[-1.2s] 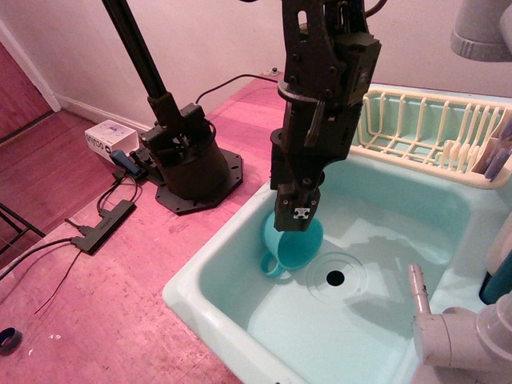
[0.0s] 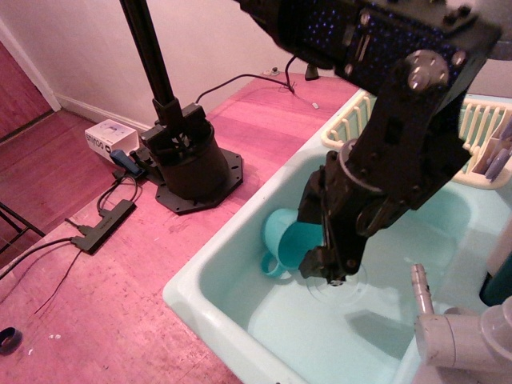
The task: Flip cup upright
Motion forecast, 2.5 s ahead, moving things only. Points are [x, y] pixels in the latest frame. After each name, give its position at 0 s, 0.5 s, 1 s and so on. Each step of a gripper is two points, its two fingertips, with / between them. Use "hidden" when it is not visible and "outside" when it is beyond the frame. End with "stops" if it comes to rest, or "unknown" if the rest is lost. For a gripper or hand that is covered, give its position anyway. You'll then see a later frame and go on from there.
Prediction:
teal plastic cup: [290, 242] [278, 257] [268, 272] [270, 278] [275, 287] [280, 294]
black robot gripper: [303, 274]/[301, 221] [288, 259]/[284, 211] [276, 262]/[273, 216] [275, 272]/[272, 227] [280, 270]/[274, 229] [283, 268]/[276, 230]

